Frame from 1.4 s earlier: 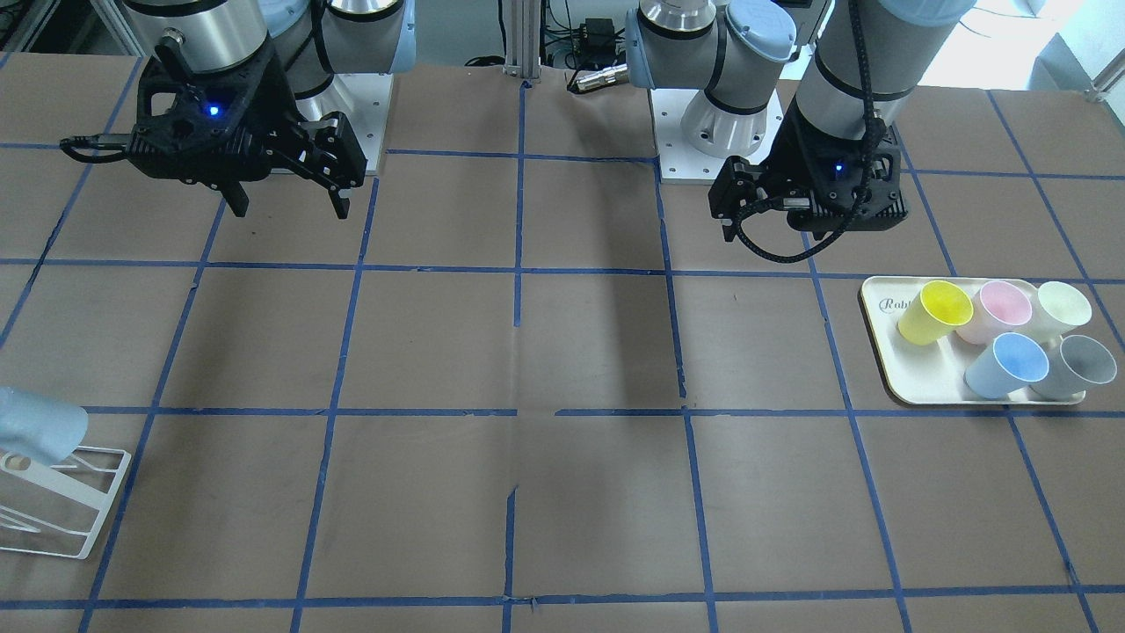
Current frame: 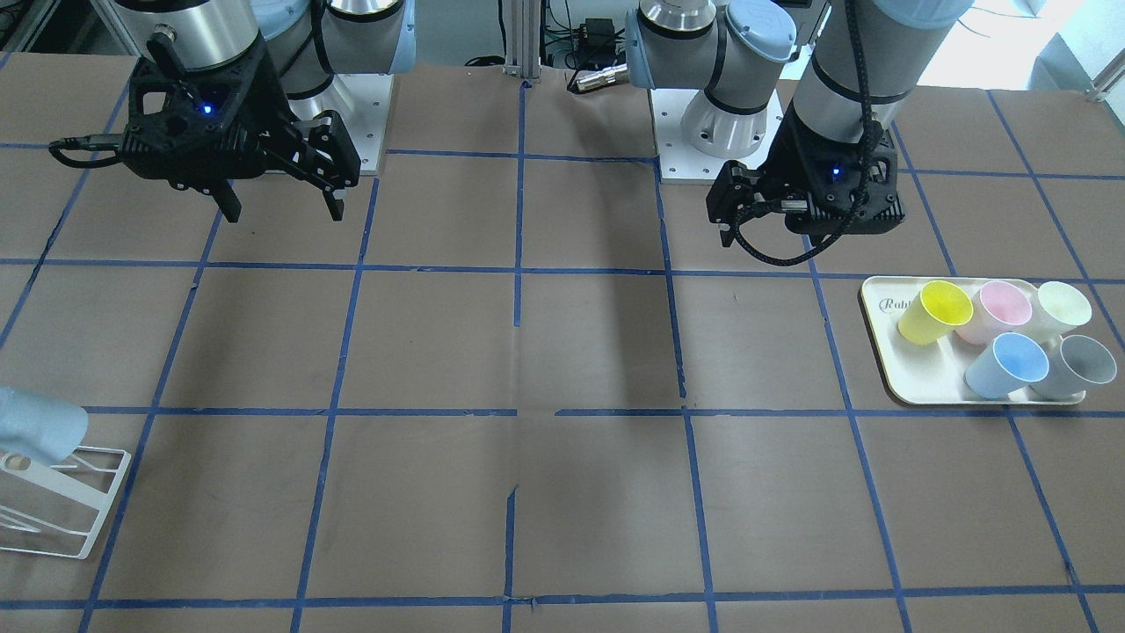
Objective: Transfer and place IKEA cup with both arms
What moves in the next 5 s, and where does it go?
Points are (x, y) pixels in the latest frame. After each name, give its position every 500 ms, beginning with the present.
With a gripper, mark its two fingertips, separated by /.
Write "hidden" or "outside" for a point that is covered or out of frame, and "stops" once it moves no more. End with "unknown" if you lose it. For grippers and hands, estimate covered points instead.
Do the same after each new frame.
robot's right gripper: (334, 218)/(240, 220) (322, 220)/(226, 227) (244, 223)/(147, 259) (117, 231)/(29, 288) (46, 289)/outside (29, 348)/outside (40, 365)/outside (48, 376)/outside (51, 383)/outside (54, 386)/outside (52, 394)/outside

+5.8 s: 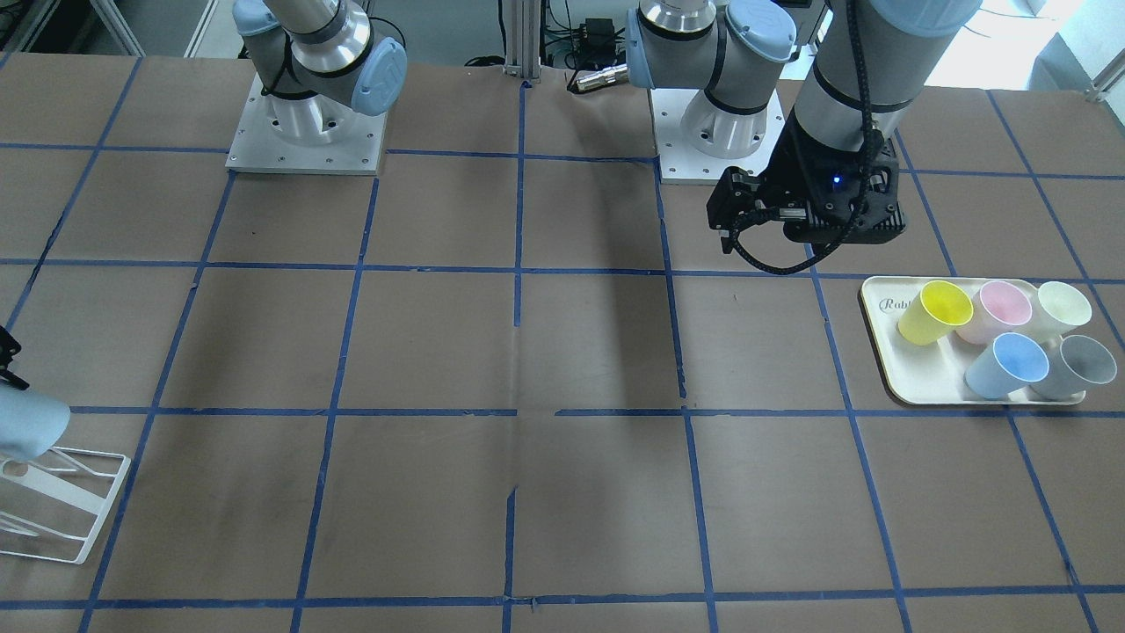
light blue cup: (23, 422) (8, 373) (17, 333) (112, 293) (273, 249) (388, 210) (477, 173) (493, 161) (503, 151) (513, 141) (513, 141)
robot's left gripper: (810, 248)/(729, 247) (804, 251)/(724, 249) (761, 256)/(685, 243) (717, 256)/(660, 230) (670, 240)/(640, 205) (648, 228)/(654, 188) (629, 180)/(660, 129) (577, 149)/(597, 96) (549, 127)/(569, 67) (526, 112)/(544, 46) (529, 112)/(547, 43)
robot's right gripper: (22, 390)/outside outside outside (118, 258)/(64, 311) (275, 216)/(239, 276) (393, 175)/(374, 233) (461, 142)/(453, 199) (487, 123)/(482, 180) stops

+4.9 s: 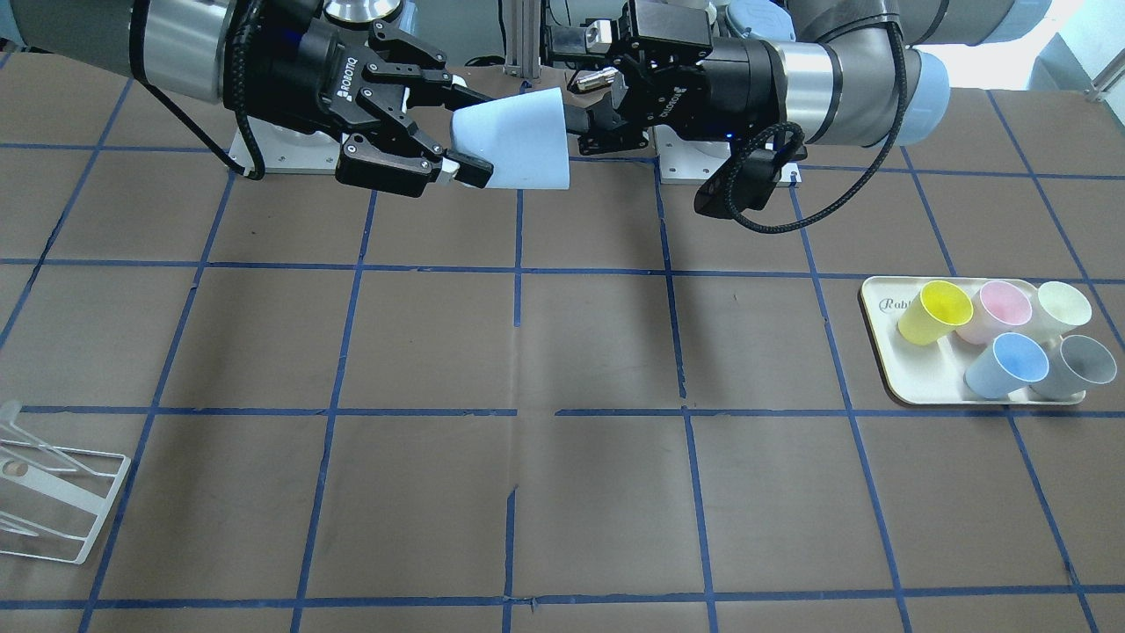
light blue cup: (513, 141) (512, 141) (512, 141) (512, 142) (512, 143) (512, 144) (512, 148) (512, 157) (518, 161) (526, 167) (624, 253)
robot's left gripper: (527, 112)/(545, 44) (539, 113)/(557, 40) (554, 147)/(560, 82) (555, 137)/(557, 72) (548, 143)/(545, 81) (528, 149)/(517, 89) (504, 141)/(500, 124) (502, 135)/(500, 129) (504, 135)/(502, 126) (521, 150)/(520, 147) (616, 253)/(616, 253)
robot's right gripper: (492, 121)/(488, 178) (492, 121)/(487, 178) (492, 121)/(487, 178) (492, 122)/(487, 180) (492, 121)/(488, 179) (492, 122)/(488, 179) (492, 122)/(487, 179) (490, 118)/(484, 185) (481, 119)/(468, 209) (422, 190)/(387, 274) (337, 231)/(269, 294)

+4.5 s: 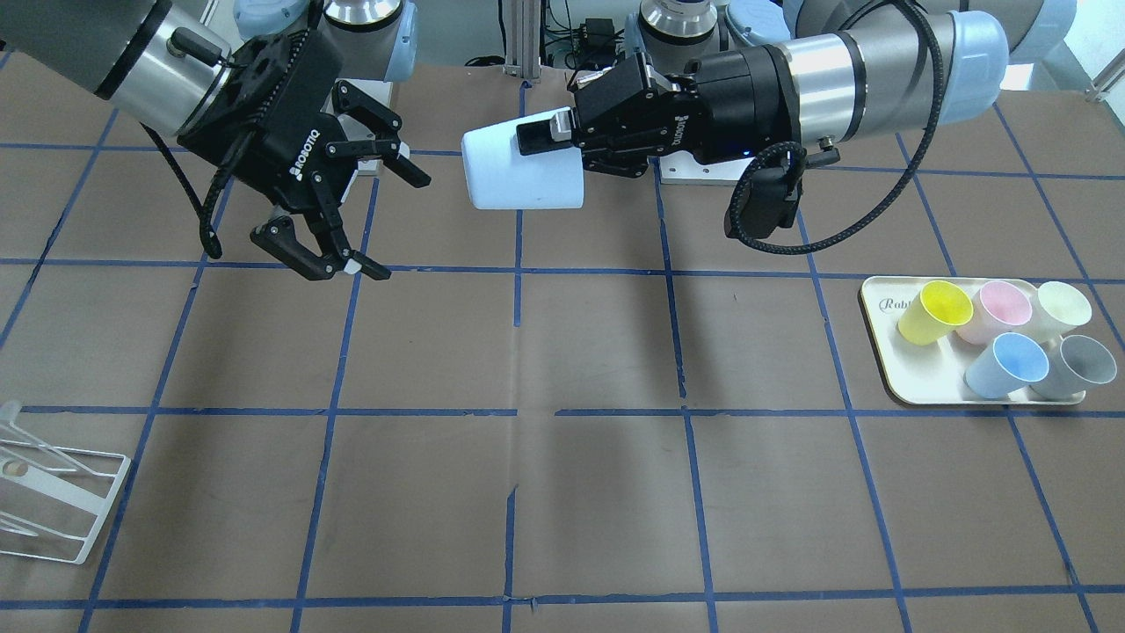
light blue cup: (524, 165) (621, 250) (722, 316) (834, 327) (937, 324) (947, 340) (951, 358) stops
robot's left gripper: (520, 149)/(519, 145) (613, 250)/(613, 249) (698, 322)/(696, 322) (812, 321)/(810, 321) (916, 312)/(914, 312) (938, 339)/(935, 338) (943, 354)/(940, 354) (929, 360)/(927, 360) (932, 356)/(923, 355) (975, 340)/(922, 335) (985, 311)/(917, 311)
robot's right gripper: (424, 188)/(389, 273) (339, 230)/(272, 294) (286, 241)/(194, 268) (305, 248)/(216, 244) (318, 249)/(231, 243) stops

